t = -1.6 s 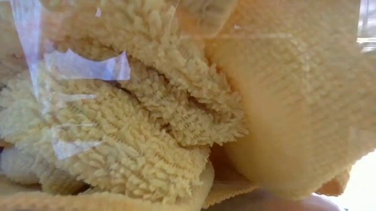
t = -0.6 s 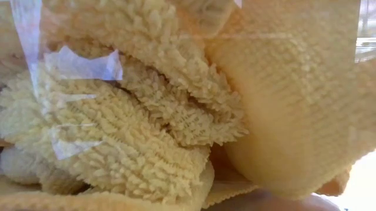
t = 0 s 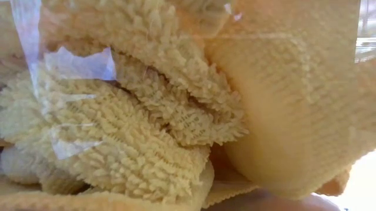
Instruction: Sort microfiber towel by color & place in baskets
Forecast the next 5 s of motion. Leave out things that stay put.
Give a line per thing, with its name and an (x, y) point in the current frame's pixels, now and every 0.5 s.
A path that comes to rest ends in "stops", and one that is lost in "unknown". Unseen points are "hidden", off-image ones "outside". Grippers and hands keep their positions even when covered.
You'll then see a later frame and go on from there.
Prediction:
fluffy pale yellow towel: (110, 98) (108, 103) (107, 106) (106, 109) stops
woven golden yellow towel: (292, 88) (289, 93) (288, 97) stops

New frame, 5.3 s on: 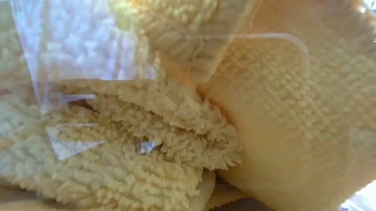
woven golden yellow towel: (287, 100) (287, 100) (287, 100) (287, 100) (287, 100) (278, 98) stops

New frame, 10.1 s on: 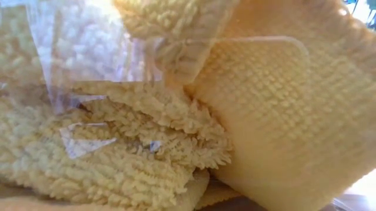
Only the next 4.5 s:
fluffy pale yellow towel: (100, 110) (100, 110) (100, 110) (98, 119) (98, 123) (100, 114) stops
woven golden yellow towel: (278, 98) (278, 98) (278, 98) (278, 108) (277, 111) (275, 102) stops

